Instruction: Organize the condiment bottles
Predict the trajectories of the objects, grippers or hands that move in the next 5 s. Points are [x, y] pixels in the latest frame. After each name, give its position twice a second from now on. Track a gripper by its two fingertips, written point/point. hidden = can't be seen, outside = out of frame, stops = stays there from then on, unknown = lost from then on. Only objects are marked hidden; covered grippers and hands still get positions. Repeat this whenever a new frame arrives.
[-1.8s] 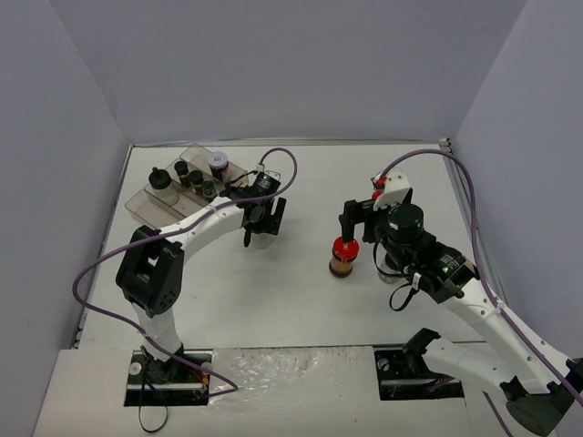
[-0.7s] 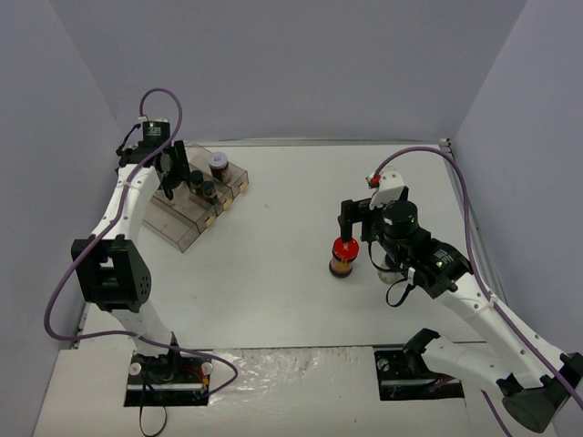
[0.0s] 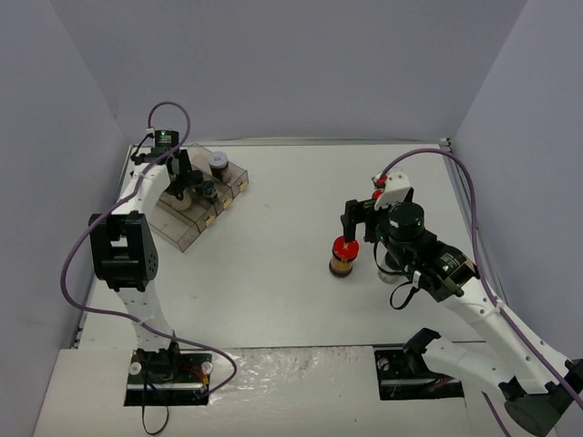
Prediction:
black-lidded glass shaker: [391, 265] [391, 265] [391, 265] [391, 265] [391, 261] [378, 233] [320, 188] [263, 229] [260, 235] stops
robot's left gripper: [171, 189]/[188, 185] [165, 194]/[188, 188] [156, 189]/[186, 180] [199, 190]/[232, 191] [206, 193]/[238, 195] [205, 194]/[238, 197] [185, 201]/[220, 205] [164, 218]/[201, 219] [183, 222]/[217, 225] [203, 209]/[235, 212] [247, 222]/[277, 230]
robot's right gripper: [343, 217]/[377, 208] [350, 215]/[385, 209] [381, 224]/[417, 232] [384, 251]/[417, 262] [381, 253]/[407, 264] [385, 212]/[405, 217] [293, 182]/[311, 175] [251, 230]/[264, 218] [248, 239]/[264, 223] [282, 222]/[312, 203] [346, 214]/[381, 210]

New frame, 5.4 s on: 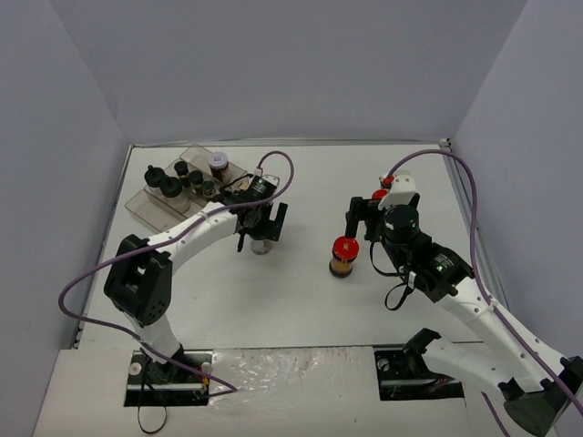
black-lidded glass shaker: [260, 235] [249, 224] [200, 189] [191, 200] [194, 206] [194, 207] [194, 207] [194, 207] [194, 207] [194, 207] hidden
red-lidded sauce jar: [343, 256] [343, 256] [343, 256] [343, 256] [343, 256] [343, 256] [343, 256] [343, 256] [341, 256] [335, 256] [260, 217]
robot's left gripper: [245, 228]/[274, 236] [249, 226]/[267, 230] [188, 184]/[208, 181] [182, 194]/[200, 191] [183, 200]/[202, 197] [179, 202]/[209, 197] [273, 210]/[301, 225] [332, 234]/[355, 255] [338, 240]/[362, 260] [338, 246]/[353, 259] [281, 223]/[300, 231]
robot's right gripper: [347, 214]/[382, 211] [350, 216]/[385, 213] [350, 216]/[385, 213] [351, 216]/[386, 213] [353, 217]/[389, 215] [353, 218]/[388, 215] [357, 212]/[394, 210] [395, 198]/[433, 199] [394, 201]/[432, 201] [390, 201]/[428, 202] [373, 200]/[410, 199]

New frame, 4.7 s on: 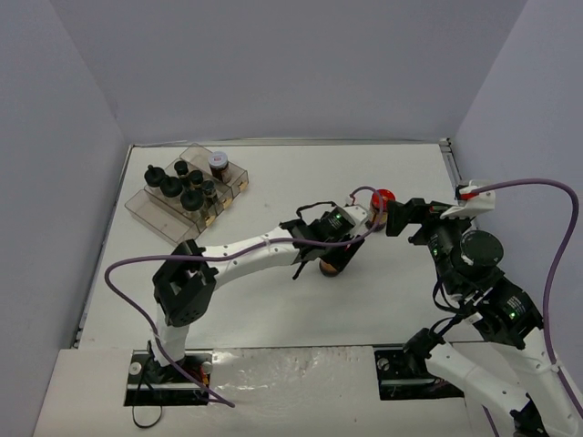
red-lidded sauce jar: [332, 256] [223, 198] [150, 203] [148, 202] [146, 201] [146, 203] [146, 203] [146, 203] [146, 203] [146, 203] hidden
red-lidded sauce jar: [380, 210] [380, 210] [380, 210] [380, 210] [380, 210] [380, 210] [380, 210] [380, 210] [356, 215] [306, 231] [269, 247]
robot's left gripper: [328, 247]/[344, 259] [215, 193]/[237, 194] [138, 200]/[159, 192] [134, 193]/[152, 184] [137, 199]/[155, 191] [137, 204]/[158, 193] [123, 200]/[152, 184] [141, 213]/[174, 201] [159, 212]/[193, 206] [168, 202]/[203, 198] [191, 205]/[223, 206]
robot's right gripper: [388, 201]/[426, 201] [357, 200]/[393, 196] [349, 201]/[384, 195] [351, 204]/[386, 198] [349, 206]/[385, 201] [353, 203]/[388, 203] [376, 193]/[410, 200] [367, 202]/[397, 207] [364, 202]/[383, 204] [271, 244]/[287, 233] [255, 253]/[275, 232]

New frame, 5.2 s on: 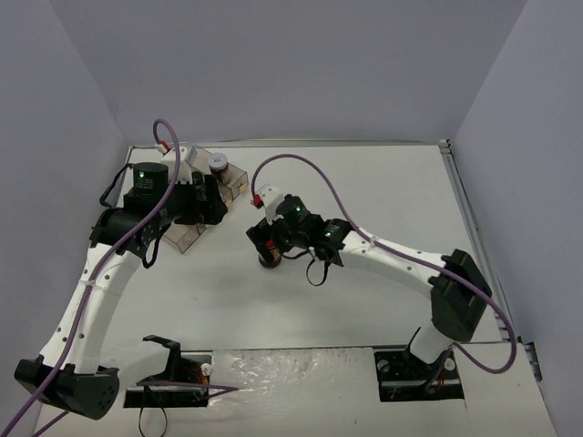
red-lidded sauce jar: [269, 247] [269, 247] [266, 248] [269, 247] [271, 246] [271, 246] [271, 246] [229, 217] [167, 205] [167, 212] [168, 218]
robot's left gripper: [197, 207]/[230, 209] [246, 220]/[276, 231] [265, 224]/[294, 237] [260, 224]/[289, 236] [259, 229]/[289, 241] [258, 234]/[287, 246] [264, 239]/[283, 246] [221, 218]/[243, 220] [153, 203]/[175, 199] [150, 207]/[170, 202] [157, 216]/[176, 211]
robot's right gripper: [257, 248]/[280, 225] [334, 223]/[369, 213] [349, 219]/[386, 213] [350, 218]/[386, 212] [347, 219]/[383, 213] [347, 219]/[383, 213] [347, 219]/[383, 213] [344, 220]/[380, 212] stops

